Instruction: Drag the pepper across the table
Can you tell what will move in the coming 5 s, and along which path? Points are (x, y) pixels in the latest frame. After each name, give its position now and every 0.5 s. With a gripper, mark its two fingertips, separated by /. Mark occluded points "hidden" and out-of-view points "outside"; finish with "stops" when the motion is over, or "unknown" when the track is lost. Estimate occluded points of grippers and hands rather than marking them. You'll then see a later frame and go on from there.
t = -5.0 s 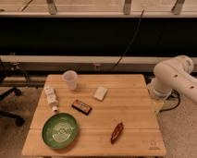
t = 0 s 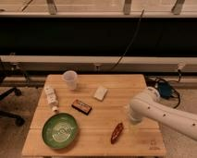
dark red pepper: (117, 133) (117, 133) (117, 133) (117, 133) (117, 133) (117, 133) (117, 133) (116, 132) (114, 131) (113, 130) (116, 129)
robot's right gripper: (130, 135)/(122, 113) (128, 135)/(120, 114) (126, 135)/(118, 114) (125, 136)/(117, 115) (124, 136)/(116, 115) (124, 136)/(116, 116) (123, 137)/(114, 117) (122, 138)/(112, 118) (119, 135)/(112, 124) (116, 129)/(115, 128) (118, 127)/(117, 126)

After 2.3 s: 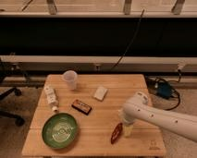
dark red pepper: (117, 133) (117, 133) (117, 133) (114, 131) (113, 130) (115, 129) (117, 128) (119, 126) (120, 125) (122, 124) (124, 123)
robot's right gripper: (124, 136)/(116, 116) (124, 137)/(115, 116) (123, 137)/(112, 117) (120, 137)/(111, 122) (116, 131)/(114, 127) (117, 127)/(116, 126) (119, 126)/(118, 124) (121, 125)/(120, 123) (122, 123)/(121, 122) (124, 122)/(123, 121) (126, 121)/(125, 120)

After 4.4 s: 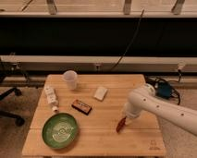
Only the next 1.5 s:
dark red pepper: (122, 124) (123, 123) (125, 122) (125, 121)
robot's right gripper: (124, 122)/(123, 121) (125, 121)/(124, 120) (127, 120)/(126, 119) (128, 119)/(127, 118)

